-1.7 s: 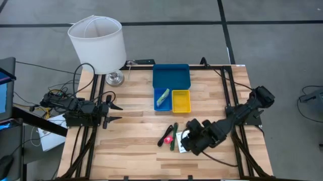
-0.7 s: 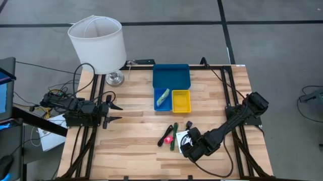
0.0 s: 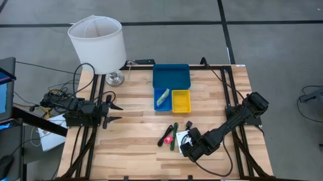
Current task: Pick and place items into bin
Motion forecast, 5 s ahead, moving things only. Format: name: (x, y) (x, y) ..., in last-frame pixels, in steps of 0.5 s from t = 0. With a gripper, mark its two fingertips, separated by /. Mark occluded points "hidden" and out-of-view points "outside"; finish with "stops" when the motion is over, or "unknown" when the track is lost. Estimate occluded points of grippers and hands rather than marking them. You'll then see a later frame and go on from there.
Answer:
white printed packet: (184, 141) (184, 141) (184, 141) (183, 141) (184, 141) (184, 140) (180, 134) (178, 122) (176, 110) (173, 103) (170, 101)
robot's right gripper: (188, 147)/(195, 143) (188, 148)/(194, 144) (186, 150)/(192, 146) (187, 149)/(191, 147) (187, 149)/(189, 148) (189, 147)/(189, 147) (185, 140)/(185, 139) (179, 121)/(179, 121) (176, 112)/(177, 112) (178, 106)/(178, 106) (172, 107)/(172, 107)

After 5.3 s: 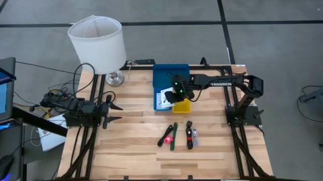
robot's right gripper: (171, 103)/(172, 103) (171, 102)/(173, 101) (165, 100)/(169, 99) (173, 115)/(175, 113) (182, 127)/(183, 123) (184, 137)/(186, 134) (192, 132)/(197, 126) (192, 128)/(197, 122) (195, 131)/(199, 124) (195, 132)/(197, 125) (193, 129)/(196, 122)

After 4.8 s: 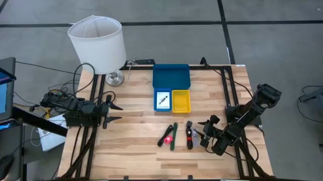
black charger cube: (189, 124) (189, 124) (189, 124) (189, 124) (189, 124) (189, 122) (188, 114) (187, 105) (185, 98) (181, 100) (177, 102)
robot's right gripper: (195, 130)/(197, 123) (193, 128)/(195, 121) (191, 128)/(194, 121) (189, 129)/(191, 122) (188, 128)/(190, 121) (188, 127)/(189, 123) (187, 124)/(188, 119) (185, 106)/(187, 102) (184, 101)/(186, 96) (183, 102)/(186, 96) (181, 124)/(180, 116)

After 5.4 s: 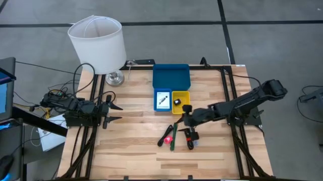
robot's right gripper: (178, 131)/(176, 124) (174, 137)/(171, 131) (174, 144)/(169, 137) (173, 143)/(168, 137) (172, 144)/(167, 138) (171, 142)/(166, 136) (171, 143)/(166, 136) (170, 145)/(166, 138) (170, 145)/(167, 141) (170, 145)/(167, 141) (171, 141)/(169, 137)

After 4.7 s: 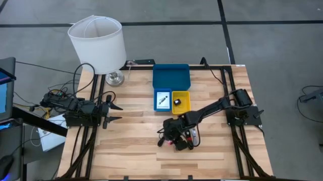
pink charger cube: (171, 141) hidden hidden hidden hidden hidden (185, 108) (185, 108) (184, 105) (183, 101) (183, 101)
coiled grey cable: (195, 137) (195, 137) (195, 137) (195, 137) (195, 137) (195, 137) (194, 137) (193, 135) (190, 124) (188, 100) (188, 78)
robot's right gripper: (171, 144)/(168, 140) (173, 134)/(170, 129) (179, 108)/(177, 104) (180, 104)/(178, 97) (191, 115)/(191, 107) (187, 132)/(189, 125) (192, 137)/(197, 131) (192, 138)/(197, 135) (189, 125)/(190, 124) (189, 101)/(189, 101) (186, 79)/(187, 78)

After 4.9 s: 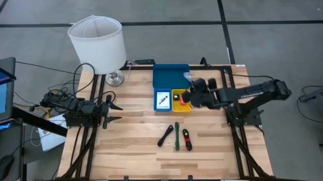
coiled grey cable: (190, 80) (180, 70) (178, 76) (177, 80) stops
black cable with red strap: (187, 139) (187, 139) (187, 139) (187, 139) (187, 139) (186, 140) (184, 140) (182, 136) (178, 110) (175, 93) (174, 80)
robot's right gripper: (190, 82)/(191, 82) (178, 73)/(179, 72) (176, 76)/(181, 73) (182, 109)/(187, 104) (182, 135)/(187, 130) (180, 138)/(185, 134) (182, 136)/(183, 135) (177, 135)/(178, 134) (168, 113)/(169, 112) (175, 74)/(177, 73) (172, 68)/(173, 67)

